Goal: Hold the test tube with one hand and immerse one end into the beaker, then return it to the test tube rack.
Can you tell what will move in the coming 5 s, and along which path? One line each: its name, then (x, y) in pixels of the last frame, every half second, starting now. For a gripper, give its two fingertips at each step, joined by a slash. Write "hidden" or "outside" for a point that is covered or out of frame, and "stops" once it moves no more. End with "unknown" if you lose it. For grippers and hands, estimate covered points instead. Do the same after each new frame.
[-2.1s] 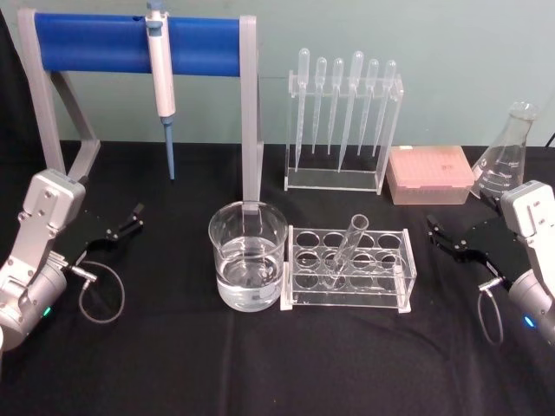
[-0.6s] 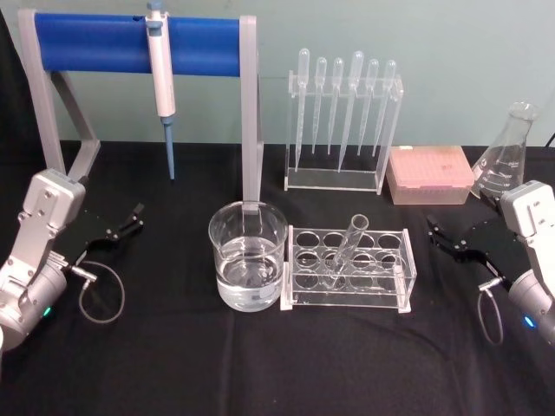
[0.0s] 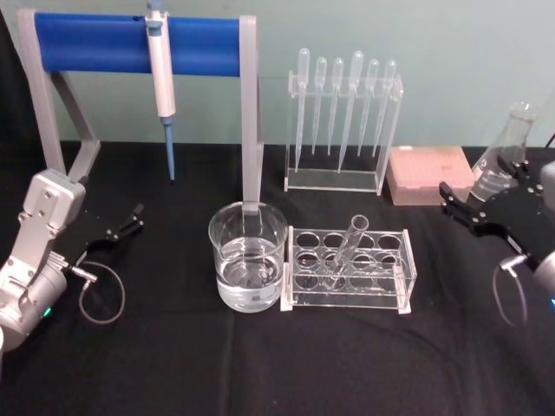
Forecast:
glass test tube: (345, 252) (345, 252) (345, 252) (345, 252) (345, 252) (345, 252) (347, 251) (349, 247) (351, 236) (355, 200) (358, 172)
robot's right gripper: (444, 191)/(498, 161) (420, 248)/(463, 205) (383, 286)/(415, 235) (351, 273)/(382, 228) (332, 262)/(363, 218) (332, 261)/(362, 219) (339, 250)/(355, 228) (345, 244)/(353, 234) (348, 228)/(355, 217) (351, 187)/(358, 175) (353, 159)/(360, 148)

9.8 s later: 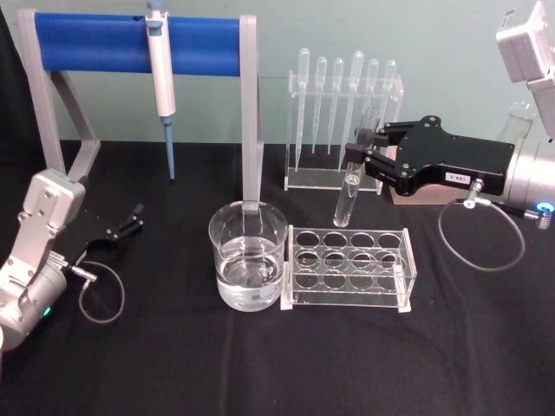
glass test tube: (356, 167) (356, 167) (356, 167) (356, 167) (356, 167) (353, 164) (330, 151) (282, 163) (259, 186) (257, 213) (258, 225)
robot's right gripper: (352, 155)/(359, 144) (352, 155)/(359, 144) (352, 155)/(359, 144) (352, 155)/(359, 144) (352, 155)/(359, 144) (352, 155)/(359, 144) (326, 127)/(332, 115) (263, 138)/(270, 126) (252, 174)/(258, 162) (248, 208)/(253, 196) (248, 218)/(254, 207)

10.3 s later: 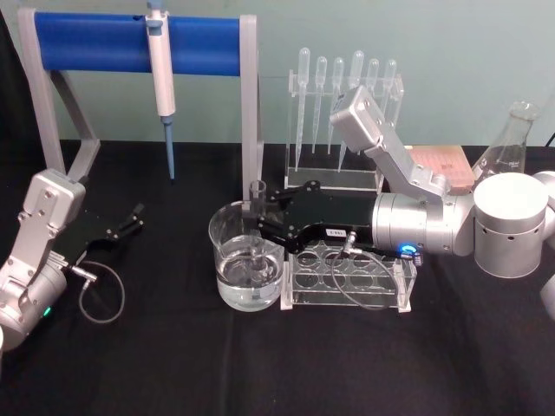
glass test tube: (259, 231) (259, 231) (259, 231) (259, 231) (259, 231) (259, 231) (257, 227) (256, 190) (291, 157) (332, 166) (339, 182)
robot's right gripper: (250, 223)/(255, 211) (250, 223)/(255, 211) (250, 223)/(255, 211) (250, 223)/(255, 211) (250, 223)/(255, 211) (250, 223)/(255, 211) (249, 222)/(255, 211) (243, 178)/(249, 165) (281, 134)/(288, 120) (338, 162)/(345, 150) (344, 184)/(352, 172)

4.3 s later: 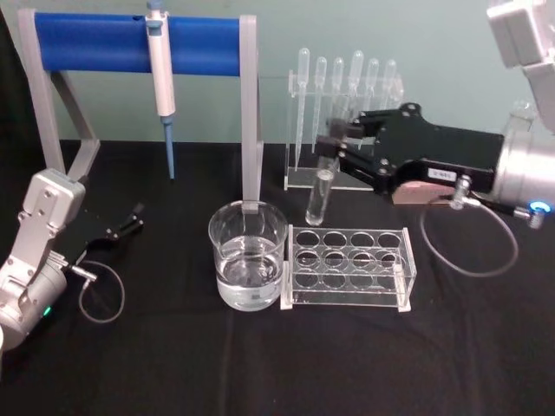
glass test tube: (330, 159) (336, 176) (343, 192) (349, 208) (344, 223) (343, 231) (344, 237) (349, 248) stops
robot's right gripper: (322, 148)/(330, 134) (344, 177)/(351, 165) (345, 190)/(353, 178) (345, 195)/(353, 184) (338, 211)/(346, 201) (337, 224)/(345, 214) (337, 225)/(345, 215) (329, 232)/(348, 206) (339, 180)/(378, 139) (415, 127)/(473, 107) (429, 148)/(487, 134)

